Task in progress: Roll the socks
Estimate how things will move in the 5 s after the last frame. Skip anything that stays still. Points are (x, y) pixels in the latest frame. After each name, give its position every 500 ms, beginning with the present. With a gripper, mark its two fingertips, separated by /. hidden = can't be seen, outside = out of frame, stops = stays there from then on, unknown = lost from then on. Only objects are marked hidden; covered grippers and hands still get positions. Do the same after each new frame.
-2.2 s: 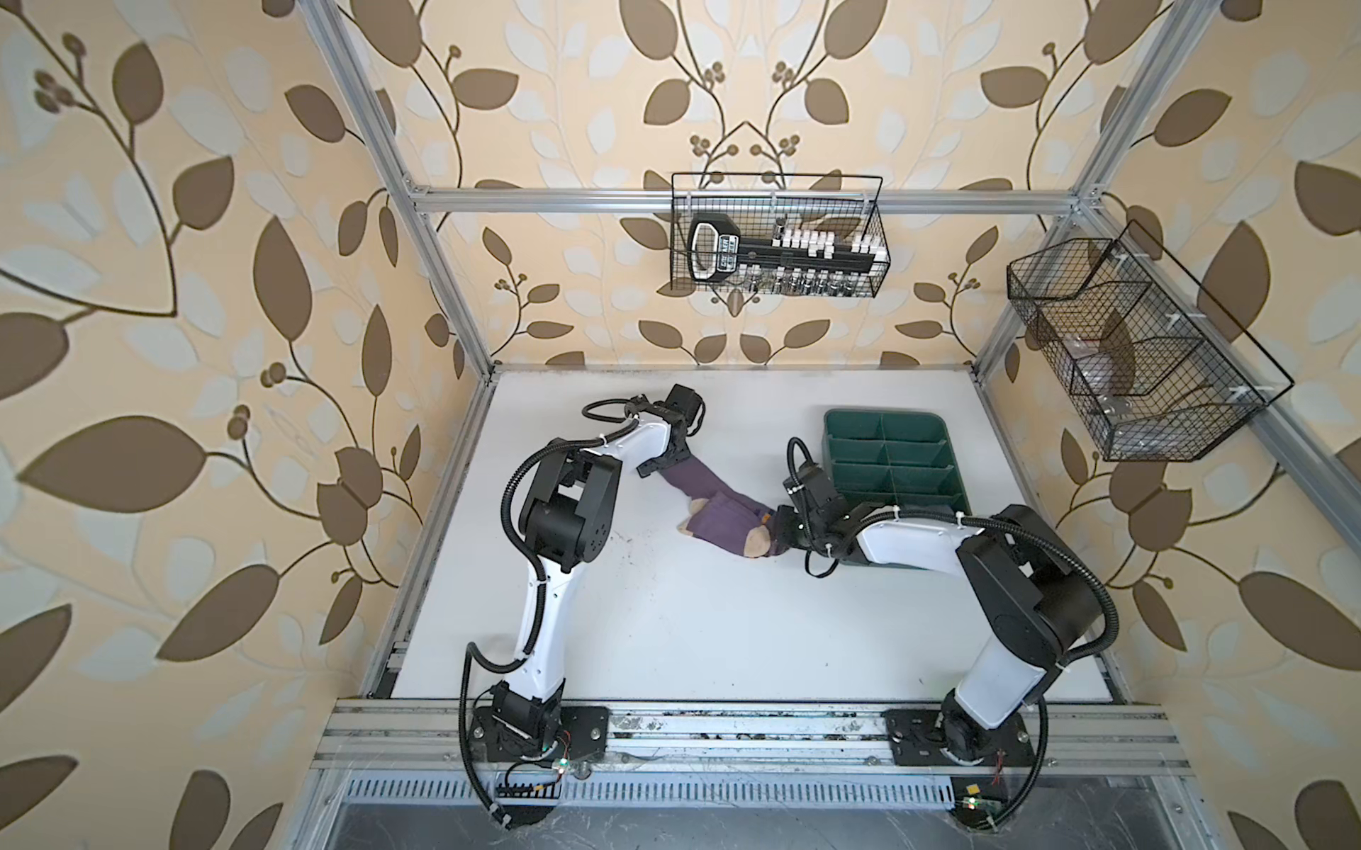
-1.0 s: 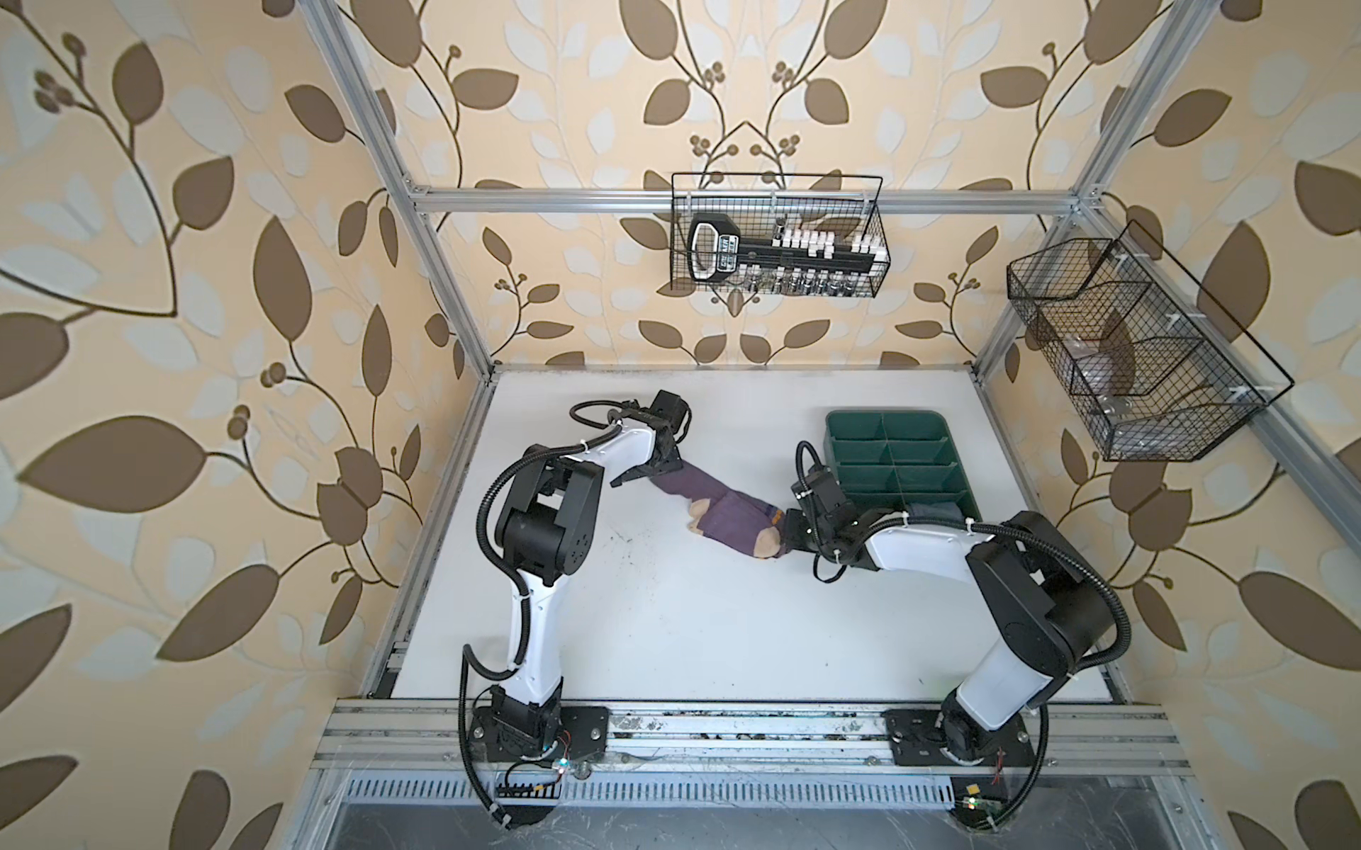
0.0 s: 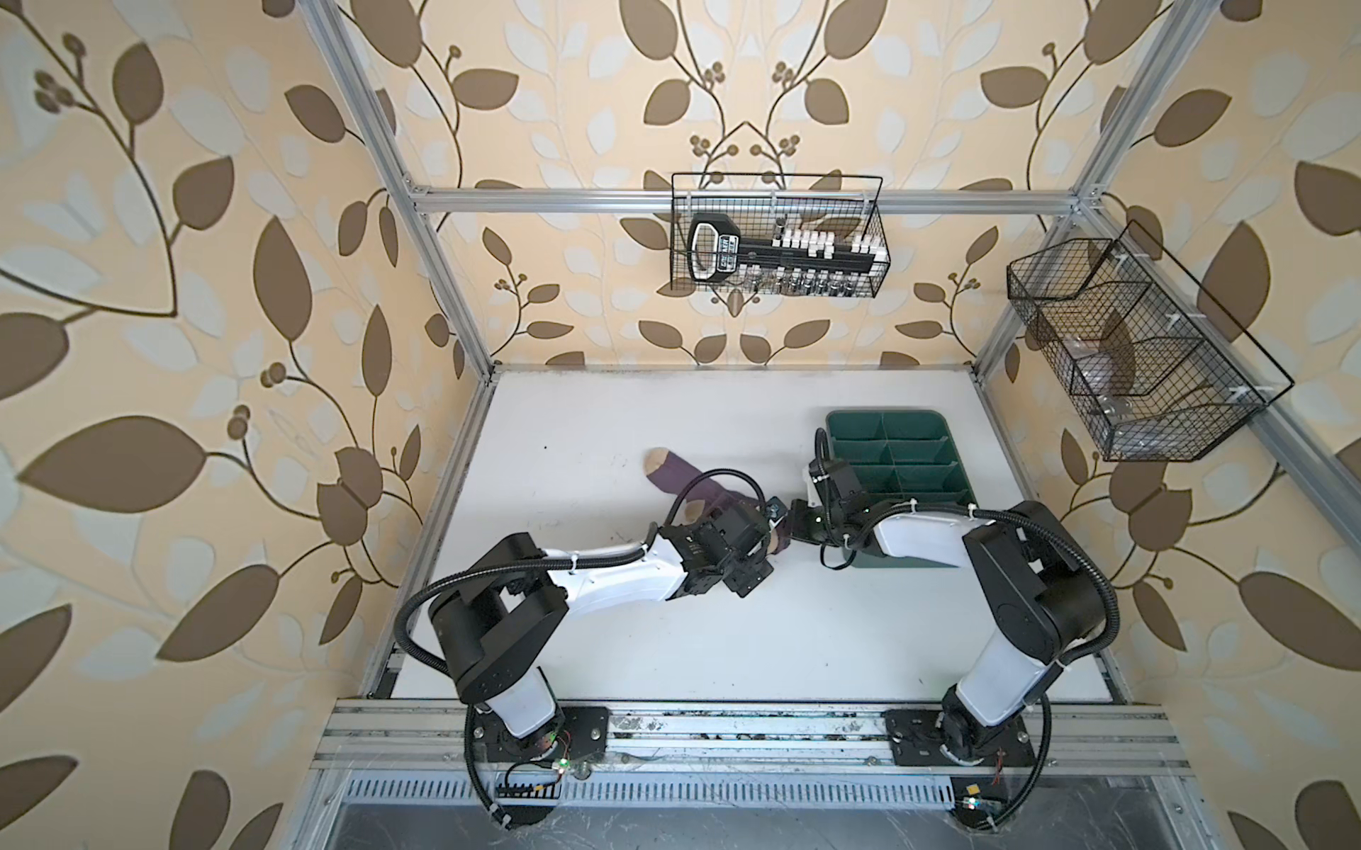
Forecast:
purple sock with tan toe: (744, 523) (744, 523) (744, 523) (744, 523) (744, 523) (744, 523) (743, 519) (735, 512) (726, 506) stops
robot's left gripper: (726, 525)/(758, 562) (742, 524)/(768, 549) (753, 535)/(761, 541) (751, 537)/(771, 554) (754, 540)/(769, 552) (758, 542)/(759, 542) (751, 530)/(752, 531) (721, 497)/(722, 497) (695, 457)/(696, 457) (673, 455)/(680, 457) (651, 443)/(680, 447)

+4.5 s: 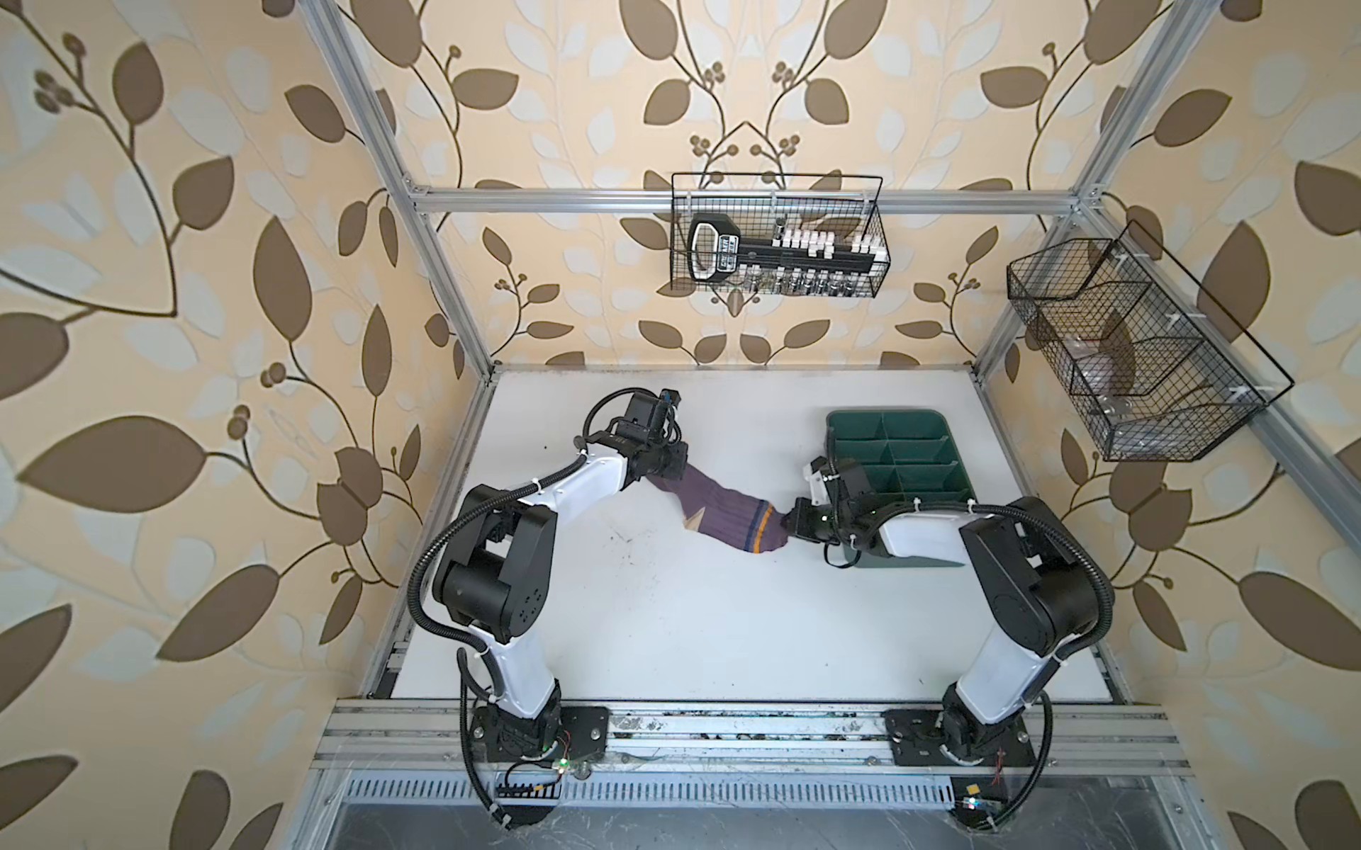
robot's left gripper: (673, 455)/(680, 457) (651, 443)/(680, 447) (636, 472)/(662, 470) (647, 479)/(648, 479) (649, 466)/(650, 466) (655, 437)/(656, 437) (638, 449)/(666, 449) (621, 419)/(669, 411) (677, 451)/(703, 439) (683, 463)/(701, 455) (706, 452)/(726, 448)
robot's right gripper: (784, 521)/(785, 522) (784, 522)/(785, 522) (783, 521)/(784, 521) (782, 520)/(783, 520) (781, 518)/(782, 519) (780, 518)/(781, 518) (781, 519)/(782, 519) (777, 520)/(805, 520) (772, 521)/(783, 519) (779, 534)/(785, 532) (755, 549)/(773, 546)

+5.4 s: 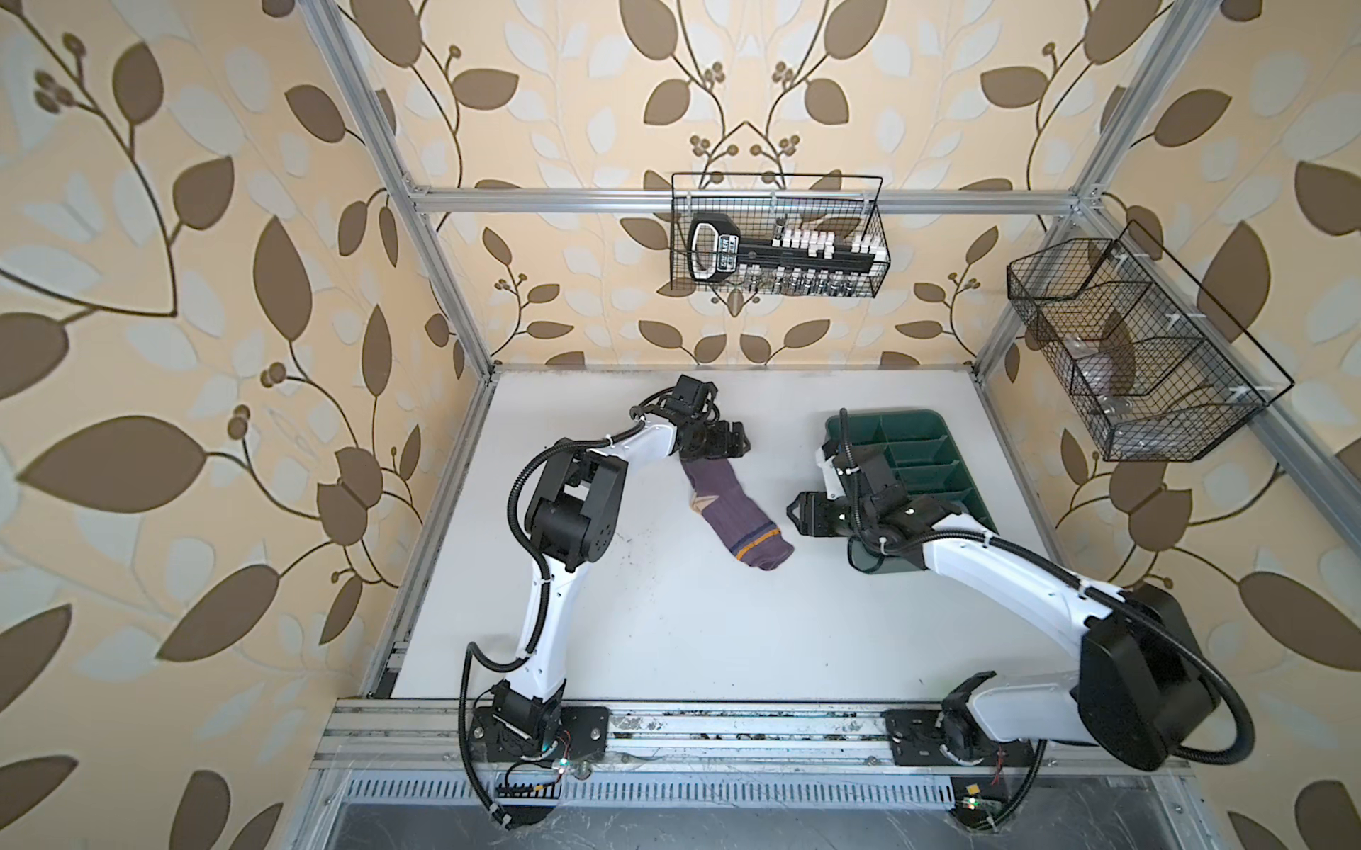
purple sock with tan toe: (729, 508) (724, 508) (712, 516) (712, 516) (712, 516) (715, 530) (721, 549) stops
purple sock with tan toe: (729, 508) (724, 508) (712, 516) (712, 516) (712, 516) (715, 530) (721, 549) stops
robot's left gripper: (711, 449)/(748, 445) (677, 388)/(725, 387) (606, 449)/(663, 458) (598, 498)/(649, 534) (601, 510)/(649, 548) (622, 507)/(658, 545) (651, 522)/(666, 582) (715, 615)/(703, 665) (731, 603)/(730, 642) (735, 614)/(735, 616) (716, 614)/(716, 615)
robot's right gripper: (788, 512)/(818, 512) (762, 545)/(789, 542) (717, 612)/(741, 599) (756, 618)/(760, 586) (731, 596)/(726, 573) (736, 601)/(736, 599) (748, 627)/(748, 626) (748, 616)/(748, 615) (749, 615)/(749, 614) (750, 612)/(750, 609) (787, 509)/(796, 494)

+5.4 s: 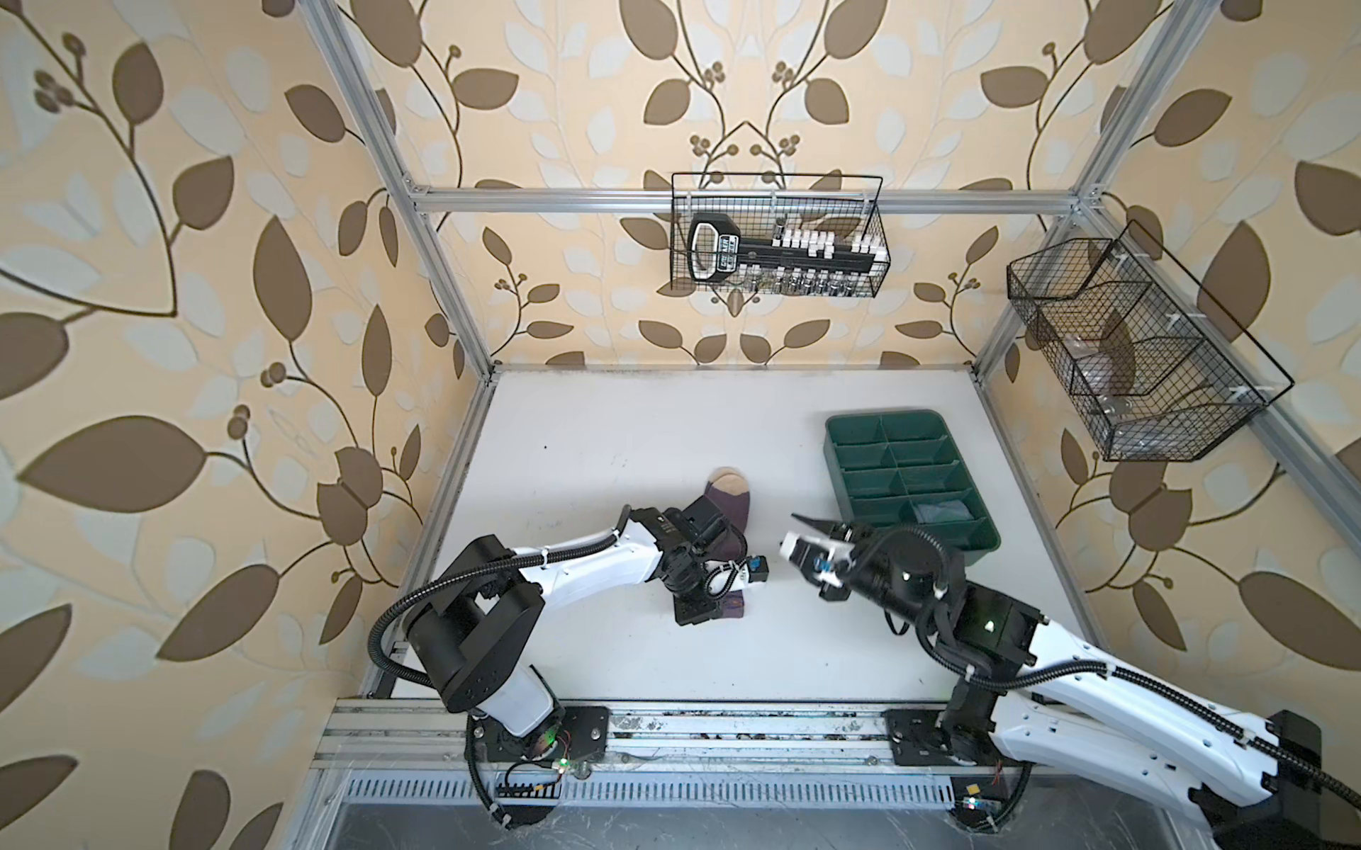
robot's left gripper: (716, 613)/(716, 614) (720, 601)/(720, 602) (719, 601)/(720, 602) (721, 588)/(725, 600) (651, 492)/(674, 525) (643, 520)/(655, 571) (703, 623)/(691, 663) (719, 618)/(718, 623) (710, 627)/(710, 631) (726, 633)/(727, 636) (724, 631)/(725, 634)
robot's right gripper: (783, 543)/(794, 517) (754, 632)/(749, 601) (733, 605)/(730, 577) (732, 604)/(731, 602) (732, 634)/(732, 632) (729, 638)/(728, 636) (733, 626)/(732, 625) (735, 626)/(734, 623) (772, 576)/(776, 558) (778, 557)/(787, 536) (754, 633)/(751, 608)

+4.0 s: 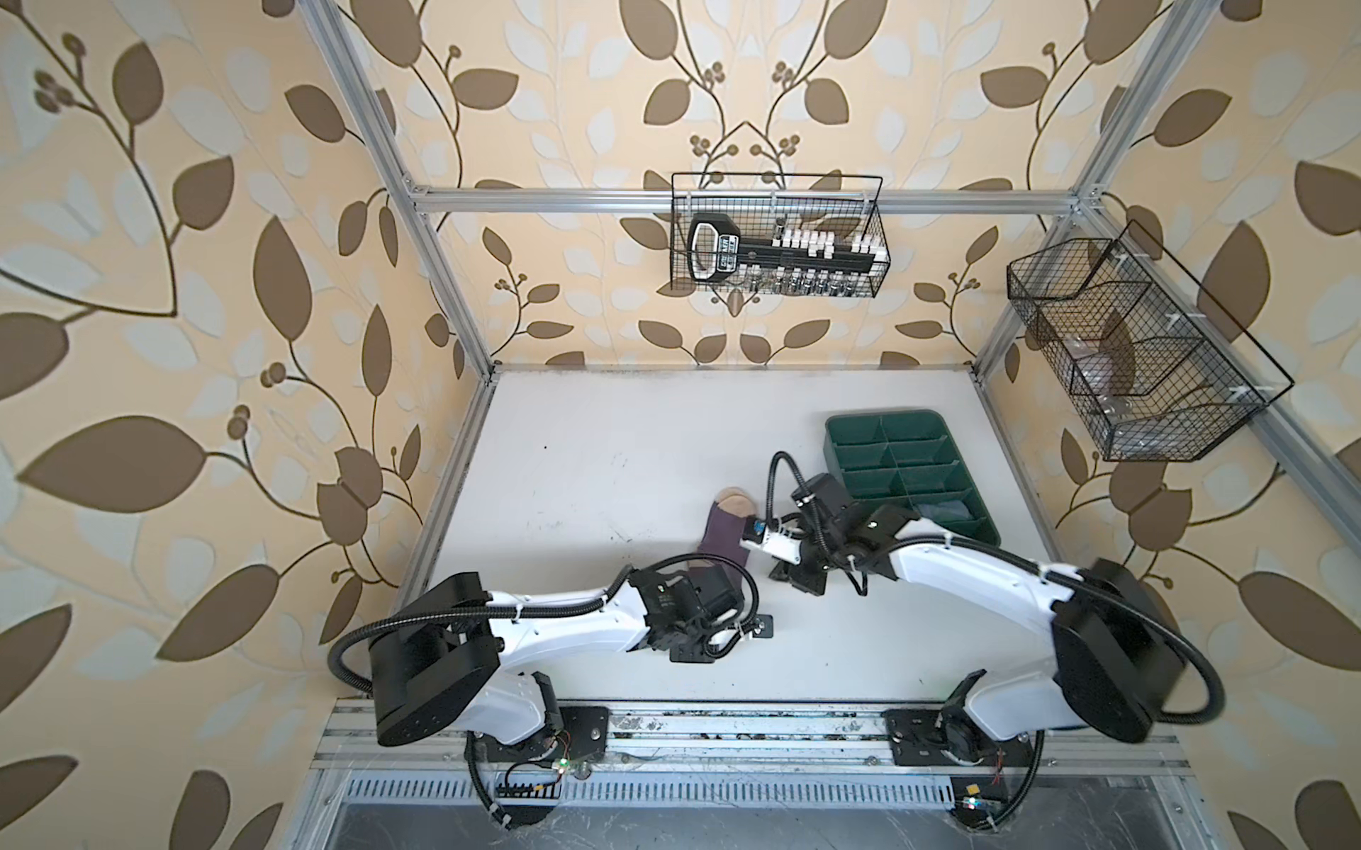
robot's left gripper: (710, 627)/(710, 631) (726, 633)/(727, 636) (724, 631)/(725, 634) (720, 634)/(720, 637) (719, 622)/(720, 625) (717, 623)/(718, 626) (699, 552)/(710, 579) (605, 504)/(627, 544) (685, 619)/(676, 661) (697, 608)/(696, 620) (704, 597)/(705, 601)
robot's right gripper: (772, 576)/(776, 558) (778, 557)/(787, 536) (754, 633)/(751, 608) (733, 622)/(732, 607) (746, 640)/(742, 613) (730, 622)/(729, 614) (735, 635)/(734, 633) (723, 640)/(722, 639) (715, 617)/(715, 614) (718, 611)/(717, 607) (755, 545)/(758, 532)

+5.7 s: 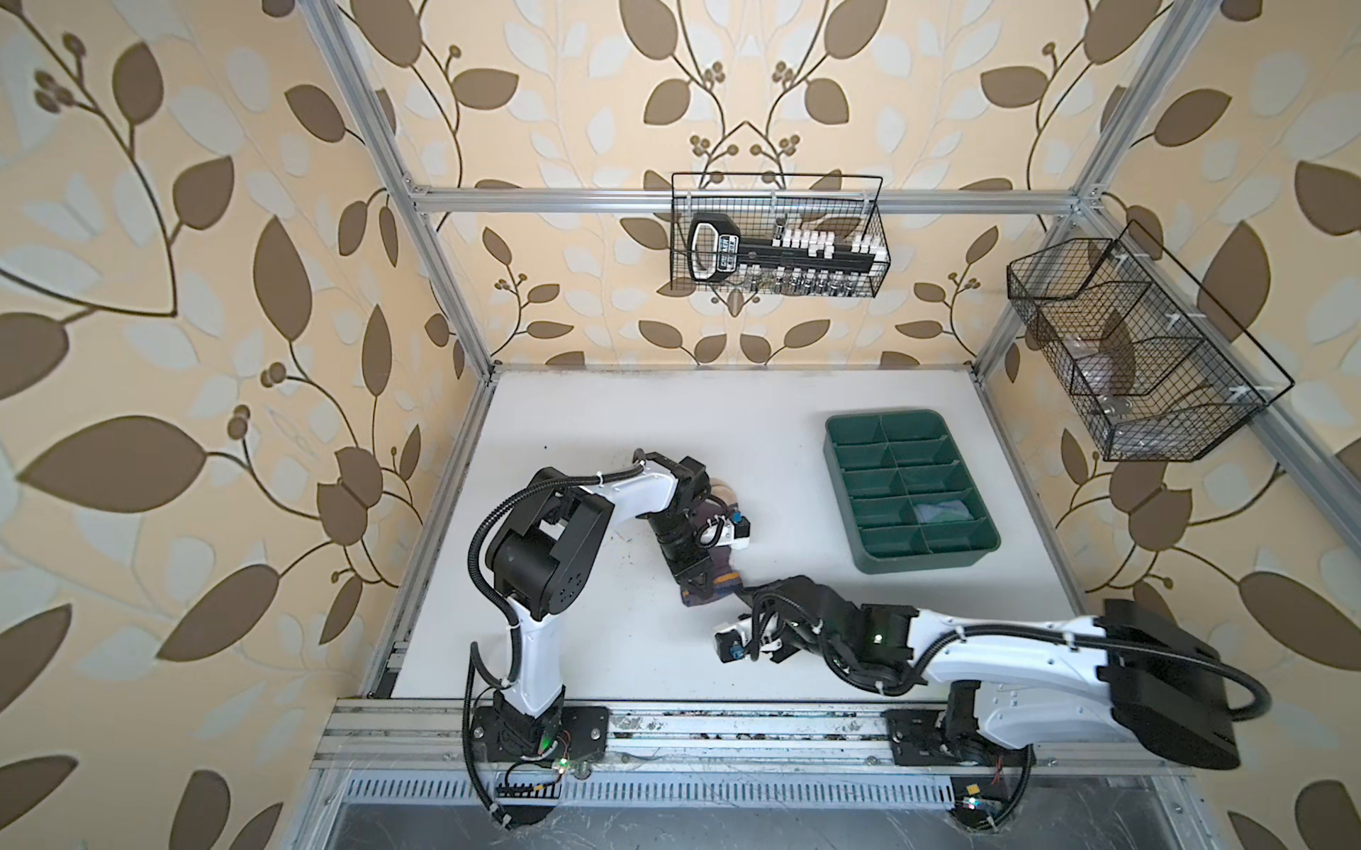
robot's left gripper: (706, 594)/(708, 597) (706, 594)/(708, 598) (705, 589)/(710, 597) (658, 500)/(673, 519) (687, 539)/(694, 584) (706, 603)/(701, 637) (721, 585)/(721, 605) stops
robot's right gripper: (742, 615)/(739, 591) (723, 603)/(719, 583) (722, 593)/(721, 591) (742, 610)/(742, 608) (738, 596)/(738, 595) (739, 584)/(739, 582) (738, 585)/(738, 584) (761, 555)/(764, 538) (810, 498)/(849, 454) (755, 633)/(756, 587) (743, 603)/(743, 583)

